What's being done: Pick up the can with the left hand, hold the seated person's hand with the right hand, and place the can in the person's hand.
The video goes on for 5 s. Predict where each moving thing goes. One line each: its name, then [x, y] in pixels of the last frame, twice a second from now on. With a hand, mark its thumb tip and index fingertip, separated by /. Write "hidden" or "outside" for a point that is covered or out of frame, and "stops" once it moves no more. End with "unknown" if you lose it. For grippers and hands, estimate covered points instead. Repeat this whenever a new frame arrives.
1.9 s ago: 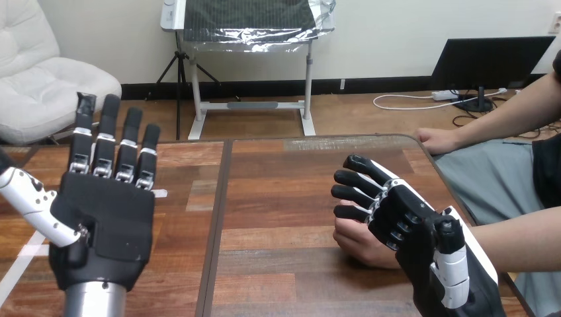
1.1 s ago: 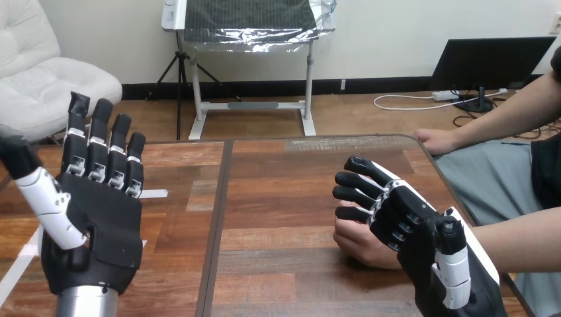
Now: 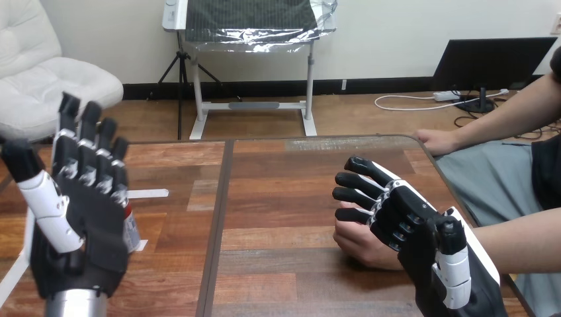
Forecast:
left robot hand: [13, 142]/[70, 94] [11, 147]/[45, 104] [3, 139]/[22, 91] [12, 134]/[18, 91] [32, 130]/[29, 100] [52, 127]/[39, 109] [78, 140]/[50, 123] [97, 153]/[48, 133] [116, 170]/[47, 143] [131, 190]/[52, 152] [141, 202]/[62, 157]

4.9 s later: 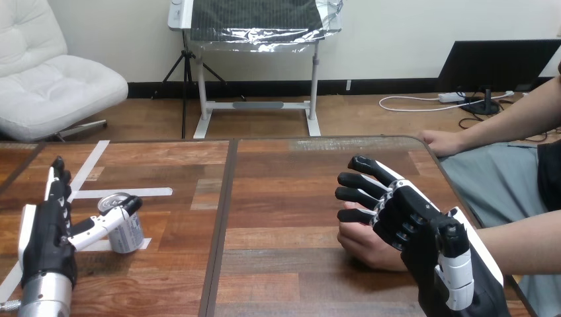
left robot hand: [139, 201]/[60, 157] [149, 208]/[73, 158] [154, 215]/[82, 166] [159, 220]/[90, 168] [162, 221]/[100, 168] [163, 225]/[110, 174] [163, 227]/[120, 181] [160, 226]/[123, 183] [157, 224]/[124, 186] [151, 223]/[123, 189] [144, 222]/[121, 195]

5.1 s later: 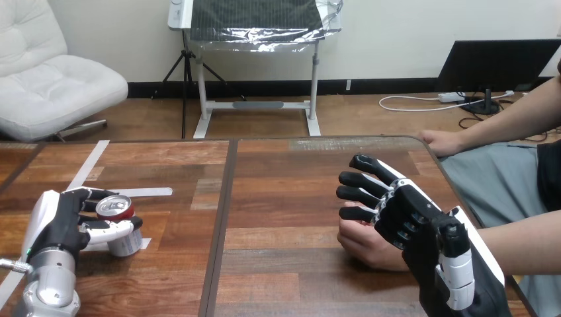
red and silver drink can: [119, 226] [119, 228] [122, 230] [124, 230] [127, 226] [133, 212] [141, 192] [152, 167] [160, 146] [162, 138] [162, 136]
left robot hand: [142, 222]/[120, 196] [140, 222]/[118, 199] [145, 223]/[121, 201] [147, 223]/[122, 201] [149, 221]/[124, 198] [155, 207]/[129, 183] [163, 189]/[136, 164] [174, 165]/[146, 138] [183, 146]/[154, 114] [186, 138]/[157, 104] [187, 136]/[158, 102]
right robot hand: [453, 223]/[352, 161] [444, 221]/[351, 163] [445, 213]/[356, 156] [431, 205]/[361, 148] [413, 195]/[370, 138] [407, 187]/[394, 120] [407, 194]/[413, 121] [409, 217]/[418, 142] [412, 239]/[412, 163] [414, 256]/[405, 183] [420, 270]/[404, 197]

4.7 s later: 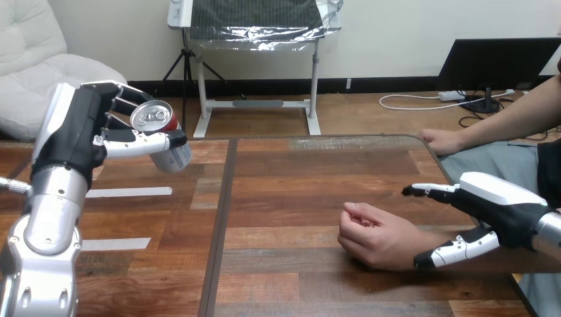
red and silver drink can: [161, 137] [162, 136] [163, 135] [166, 134] [169, 132] [171, 131] [171, 131] [171, 131] [179, 133] [189, 135] [205, 144]
left robot hand: [186, 137]/[157, 102] [187, 136]/[158, 102] [189, 136]/[160, 101] [191, 135]/[162, 100] [192, 133]/[164, 98] [194, 133]/[166, 97] [195, 133]/[167, 97] [195, 133]/[167, 97] [202, 134]/[174, 99] [211, 135]/[184, 102] [226, 143]/[199, 111]
right robot hand: [415, 263]/[403, 191] [424, 275]/[405, 200] [433, 288]/[407, 210] [441, 295]/[411, 218] [448, 299]/[418, 225] [450, 296]/[425, 229] [448, 293]/[430, 230] [431, 284]/[430, 229] [416, 275]/[424, 225] [401, 266]/[417, 222] [383, 255]/[400, 211]
human hand (nearer) on the left: [345, 204]/[344, 212] [345, 204]/[344, 212] [346, 205]/[345, 213] [347, 205]/[345, 213] [347, 206]/[345, 214] [346, 206]/[345, 214] [344, 206]/[343, 214] [344, 206]/[343, 215] [340, 200]/[325, 218] [337, 193]/[302, 222] [323, 177]/[280, 217]

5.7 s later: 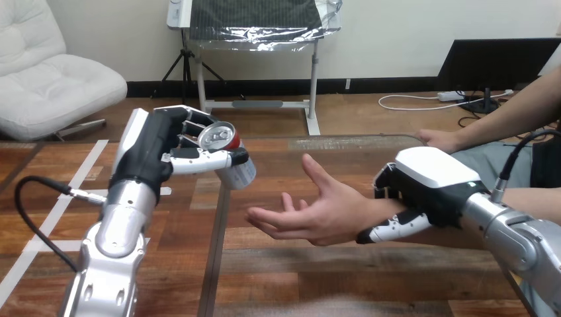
red and silver drink can: [227, 156] [242, 154] [256, 153] [270, 150] [280, 146] [292, 148] [301, 152] [305, 150] [307, 143] stops
left robot hand: [247, 155]/[221, 125] [262, 154]/[235, 124] [276, 153]/[250, 123] [290, 152]/[264, 121] [302, 148]/[276, 118] [313, 152]/[287, 120] [321, 157]/[297, 123] [325, 158]/[300, 119] [324, 150]/[294, 115] [304, 132]/[276, 109] [260, 108]/[248, 98]
right robot hand: [358, 238]/[377, 197] [349, 233]/[368, 192] [339, 228]/[360, 186] [332, 223]/[354, 182] [334, 223]/[356, 182] [339, 228]/[361, 187] [345, 235]/[366, 192] [340, 229]/[361, 188] [339, 212]/[351, 163] [342, 198]/[346, 142] [348, 193]/[348, 134]
human hand (nearer) on the left: [305, 156]/[248, 210] [299, 146]/[247, 195] [293, 135]/[246, 179] [290, 126]/[247, 166] [298, 122]/[255, 163] [309, 126]/[264, 163] [318, 130]/[273, 166] [325, 129]/[282, 150] [327, 121]/[284, 136] stops

